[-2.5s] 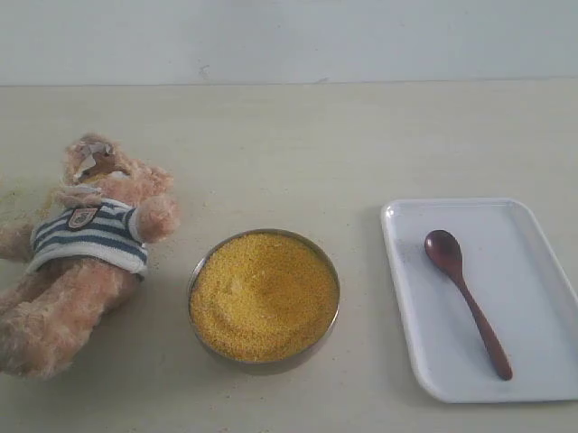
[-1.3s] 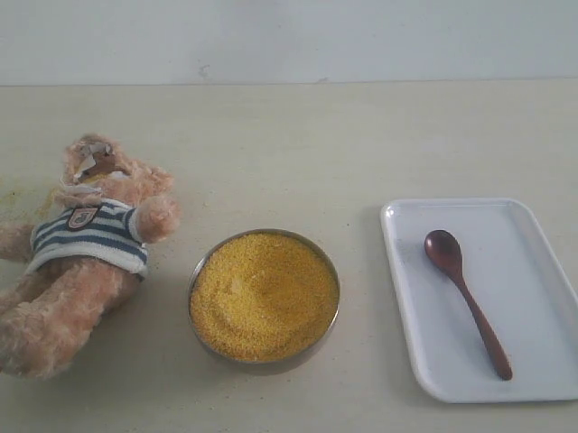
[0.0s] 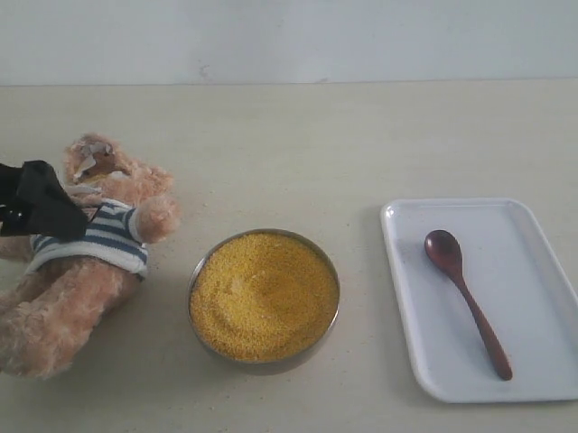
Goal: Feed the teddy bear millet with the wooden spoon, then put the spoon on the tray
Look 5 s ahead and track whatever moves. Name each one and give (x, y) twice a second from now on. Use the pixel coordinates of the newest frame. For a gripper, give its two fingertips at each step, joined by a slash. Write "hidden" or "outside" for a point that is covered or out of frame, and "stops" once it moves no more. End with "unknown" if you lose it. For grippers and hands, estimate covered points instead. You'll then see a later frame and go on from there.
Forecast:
teddy bear in striped shirt: (81, 253) (81, 253) (77, 255) (80, 253) (77, 251) (80, 243) (84, 244) (68, 252) (58, 250) (56, 246) (56, 244)
robot's left gripper: outside/(87, 229) (30, 276)/(119, 276) (39, 297)/(125, 297) (35, 296)/(122, 297) (48, 326)/(126, 323) (43, 279)/(74, 290) (28, 294)/(38, 332) outside/(1, 311) outside outside outside
robot's right gripper: outside outside outside outside outside outside outside outside outside (509, 244)/(547, 237) (451, 322)/(488, 311)

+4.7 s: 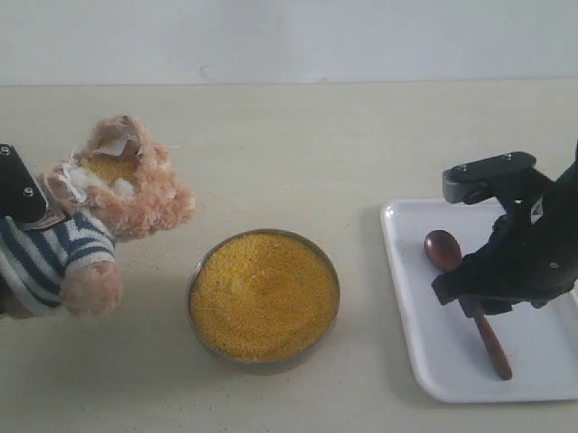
dark wooden spoon: (468, 296) (468, 296) (463, 261) (404, 226) (319, 234) (322, 256) (318, 281) (314, 296) (320, 300) (327, 302) (323, 299)
robot's left gripper: outside outside outside/(1, 309) outside/(2, 310) outside/(3, 310) outside/(9, 307) outside/(10, 307) stops
robot's right gripper: (466, 308)/(505, 296) (462, 318)/(478, 313) (466, 257)/(473, 253) (413, 211)/(414, 200) (328, 232)/(325, 223) (335, 252)/(330, 244) (348, 275)/(343, 266) (325, 306)/(323, 296) (323, 321)/(325, 311) (330, 317)/(333, 307) (333, 307)/(338, 299)

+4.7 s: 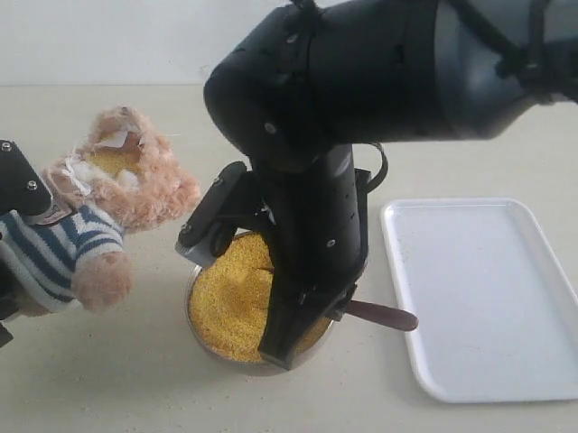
teddy bear in striped shirt: (61, 240) (61, 240) (61, 240) (62, 240) (63, 238) (64, 237) (65, 236) (65, 233) (62, 219) (52, 191) (50, 189)
dark wooden spoon: (330, 302) (318, 297) (275, 236) (181, 180) (175, 168) (180, 151) (185, 134) (198, 113) (263, 69) (426, 152) (456, 259)
robot's left gripper: outside/(13, 308) outside/(14, 308) outside/(16, 309) outside/(17, 309) outside/(20, 306) outside/(20, 305) (0, 271)/(21, 304) (0, 271)/(21, 304) outside/(25, 300) (4, 255)/(40, 273) (5, 254)/(41, 271)
robot's right gripper: (331, 310)/(336, 301) (324, 307)/(330, 300) (278, 226)/(286, 221) (172, 192)/(180, 186) (196, 171)/(202, 165) (191, 146)/(195, 137) (202, 145)/(204, 136) (194, 96)/(196, 85) (257, 97)/(263, 89) (431, 174)/(439, 171) (466, 295)/(475, 295)

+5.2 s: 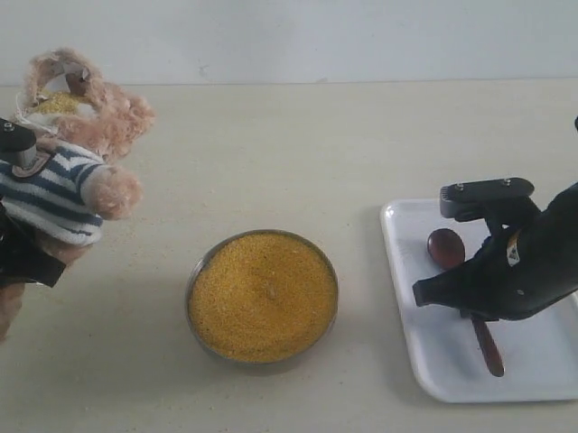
teddy bear in striped shirt: (50, 188) (55, 195) (75, 224) (85, 244) stops
dark wooden spoon: (466, 295) (446, 296) stops
robot's left gripper: (5, 254)/(42, 270) (7, 256)/(45, 271) (45, 276)/(82, 285) (75, 298)/(112, 299) (50, 289)/(142, 291) (40, 233)/(128, 234) (2, 128)/(8, 128) outside outside outside outside
robot's right gripper: (462, 309)/(474, 308) (461, 267)/(503, 262) (522, 217)/(523, 217) (518, 221)/(518, 221) (512, 224)/(513, 224) (509, 223)/(509, 223) (507, 251)/(507, 251) (535, 249)/(535, 249) stops

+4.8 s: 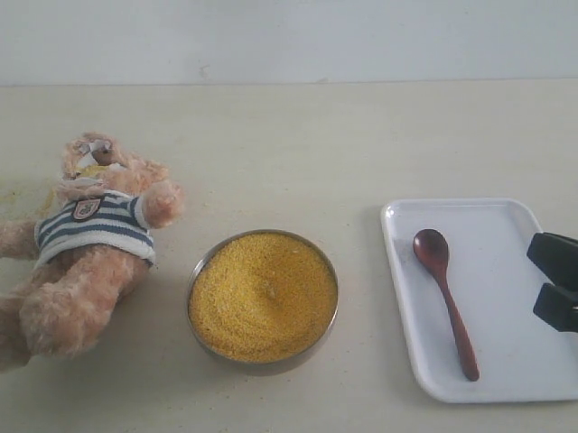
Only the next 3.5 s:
robot's right gripper: (535, 248)/(536, 248) (536, 249)/(536, 249) (549, 235)/(549, 235) outside outside stops

